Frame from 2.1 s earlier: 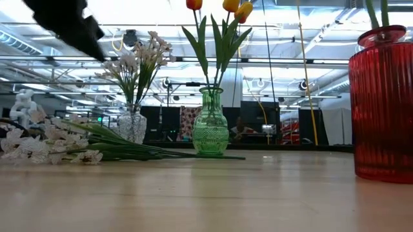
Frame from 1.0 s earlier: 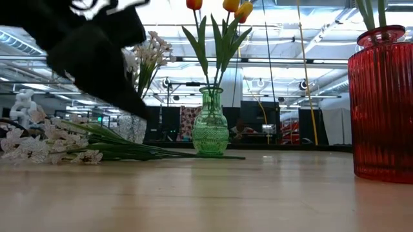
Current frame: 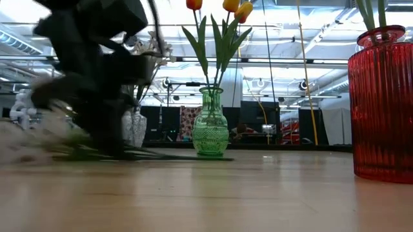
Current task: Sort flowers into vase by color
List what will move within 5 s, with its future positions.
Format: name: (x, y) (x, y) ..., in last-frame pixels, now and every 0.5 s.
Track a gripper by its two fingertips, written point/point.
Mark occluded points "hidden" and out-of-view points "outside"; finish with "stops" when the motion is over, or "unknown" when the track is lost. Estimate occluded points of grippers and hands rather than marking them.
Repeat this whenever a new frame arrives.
white flower bunch with green stems: (63, 140) (37, 66) (15, 6) (15, 5) (28, 3) (41, 2) (39, 4) (39, 5) hidden hidden hidden
robot's left gripper: (121, 158)/(120, 158) (102, 47)/(100, 46) outside outside outside outside outside outside outside outside outside

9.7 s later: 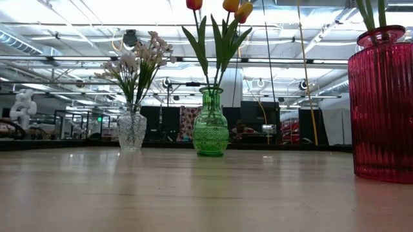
white flower bunch with green stems: hidden hidden (123, 10) (122, 15) (121, 24) (121, 32) (126, 42) (131, 51) (131, 55) (127, 57) (125, 61)
robot's left gripper: outside outside outside (127, 9)/(127, 9) (122, 31)/(122, 31) (128, 46)/(129, 46) (135, 56)/(135, 56) (137, 64)/(137, 64) (136, 67)/(137, 67) (132, 68)/(138, 67) (131, 59)/(138, 59)

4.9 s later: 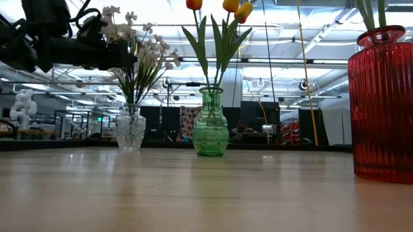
white flower bunch with green stems: (125, 60) (126, 63) (127, 66) (123, 66) (118, 68) (115, 70) (113, 70) (112, 70) (112, 70) (112, 70) (115, 73)
robot's left gripper: (131, 59)/(138, 58) (136, 60)/(143, 59) (123, 62)/(137, 61) (114, 68)/(126, 68) (101, 74)/(110, 72) (97, 73)/(108, 68) (105, 67)/(109, 56) (110, 3)/outside (108, 2)/outside (94, 29)/(100, 29) (106, 43)/(110, 44)

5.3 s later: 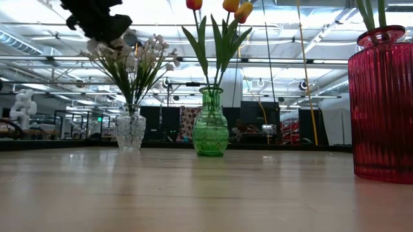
robot's left gripper: (118, 49)/(122, 51) (132, 40)/(136, 41) (129, 2)/outside (127, 9)/(130, 7) (112, 7)/(112, 7) (102, 12)/(101, 11) (99, 36)/(99, 36) (108, 51)/(108, 51) (108, 62)/(108, 62) (105, 56)/(105, 56) (105, 59)/(105, 59)
robot's right gripper: outside outside outside outside outside (306, 4)/(306, 4) (309, 46)/(309, 46) (315, 46)/(315, 47) (317, 52)/(317, 53) (318, 57)/(318, 57) (319, 57)/(319, 57)

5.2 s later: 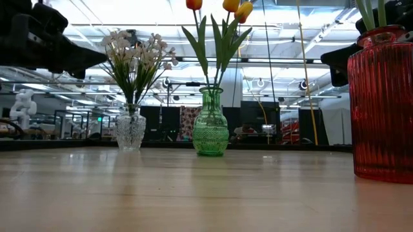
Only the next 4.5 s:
robot's right gripper: (321, 57)/(321, 57) (325, 49)/(325, 49) (337, 48)/(337, 48) (329, 56)/(329, 56) (326, 59)/(326, 59) stops

